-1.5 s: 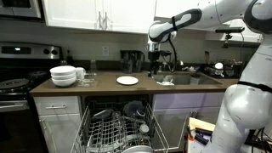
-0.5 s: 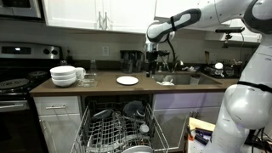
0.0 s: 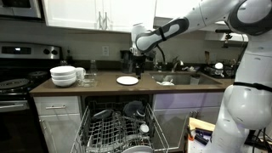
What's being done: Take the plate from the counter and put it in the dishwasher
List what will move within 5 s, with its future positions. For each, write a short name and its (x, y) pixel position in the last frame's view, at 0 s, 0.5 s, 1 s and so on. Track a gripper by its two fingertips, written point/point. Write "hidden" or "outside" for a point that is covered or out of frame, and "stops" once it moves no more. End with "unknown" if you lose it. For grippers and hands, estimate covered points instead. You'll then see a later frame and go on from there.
gripper: (143, 73)/(140, 79) (135, 74)/(133, 81) (134, 74)/(132, 81) (133, 74)/(132, 82) (131, 75)/(129, 83) stops

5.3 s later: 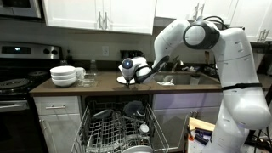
gripper: (129, 79)/(128, 84) (129, 79)/(128, 84) (130, 79)/(129, 83) (130, 78)/(129, 83) (130, 81)/(130, 82) (130, 80)/(130, 80) stops

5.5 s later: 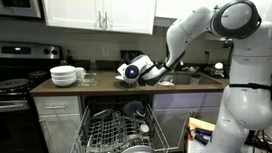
small white plate: (126, 78) (124, 79) (122, 80) (122, 80) (123, 81) (121, 85) (119, 88) (120, 89) (120, 93) (119, 99) (117, 103)
gripper: (129, 80)/(129, 80) (127, 83)/(127, 83) (126, 83)/(126, 83) (126, 83)/(126, 83) (126, 85)/(126, 86) (126, 87)/(126, 87) (123, 92)/(123, 93) (124, 94)/(124, 95) (128, 95)/(128, 95) (123, 104)/(123, 105) (121, 107)/(121, 108)

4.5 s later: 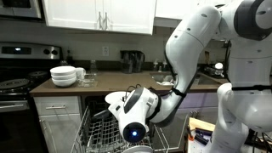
small white plate: (119, 99) (117, 102) (115, 106) (115, 109) (117, 110) (120, 110) (121, 111) (125, 116) (130, 124) (132, 126) (134, 128)
gripper: (123, 104)/(123, 104) (121, 107)/(121, 108) (121, 109)/(121, 110) (122, 112)/(122, 113) (127, 111)/(127, 112) (129, 109)/(129, 110) (129, 109)/(129, 110) (131, 114)/(131, 115) (135, 120)/(135, 120) (137, 122)/(137, 123) (139, 123)/(139, 124)

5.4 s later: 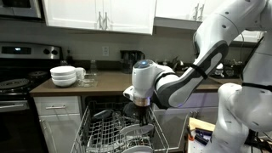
small white plate: (137, 130) (137, 134) (138, 139) (137, 143) (136, 145) (136, 146) (136, 145) (137, 144) (138, 145) stops
gripper: (141, 124)/(141, 125) (142, 127)/(142, 128) (142, 132)/(142, 132) (141, 136)/(142, 136) (140, 138)/(141, 138) (141, 138)/(141, 138) (140, 137)/(140, 138) (141, 137)/(141, 137) (143, 137)/(143, 138) stops

